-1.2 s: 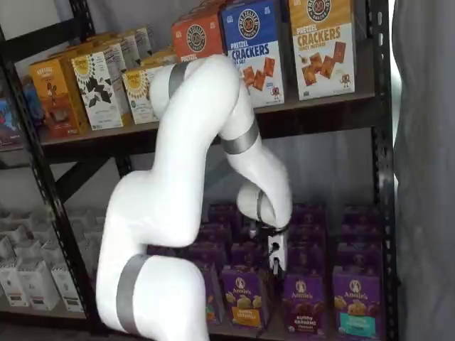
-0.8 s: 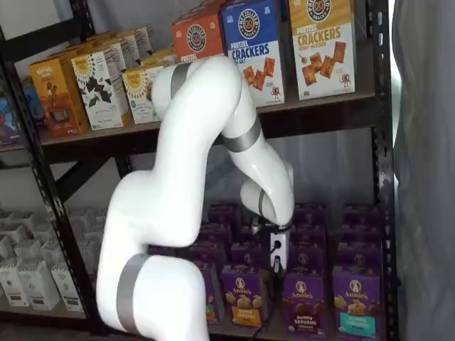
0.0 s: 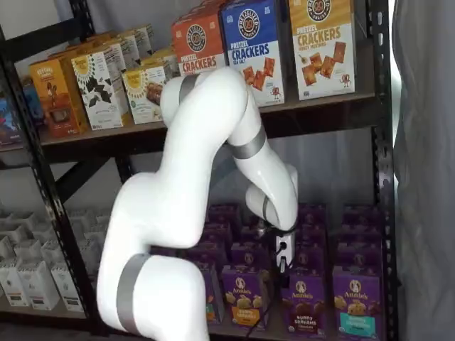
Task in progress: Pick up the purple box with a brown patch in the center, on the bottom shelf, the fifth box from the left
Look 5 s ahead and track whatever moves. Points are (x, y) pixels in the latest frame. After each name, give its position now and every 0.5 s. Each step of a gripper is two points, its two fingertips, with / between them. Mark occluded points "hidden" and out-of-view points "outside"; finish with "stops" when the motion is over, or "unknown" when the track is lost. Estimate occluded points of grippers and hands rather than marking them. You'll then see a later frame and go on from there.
purple Annie's box with brown patch: (304, 303) (304, 303) (304, 303) (304, 303) (304, 303) (304, 303) (304, 303) (302, 305) (299, 307) (292, 311) (282, 313)
gripper: (285, 285)/(288, 260) (290, 286)/(293, 262) (294, 290)/(296, 267) (294, 294)/(297, 271) (295, 295)/(297, 275) (295, 293)/(297, 278) (295, 292)/(297, 281) (295, 290)/(296, 283) (292, 290)/(293, 284) (284, 296)/(285, 289) (273, 296)/(274, 289)

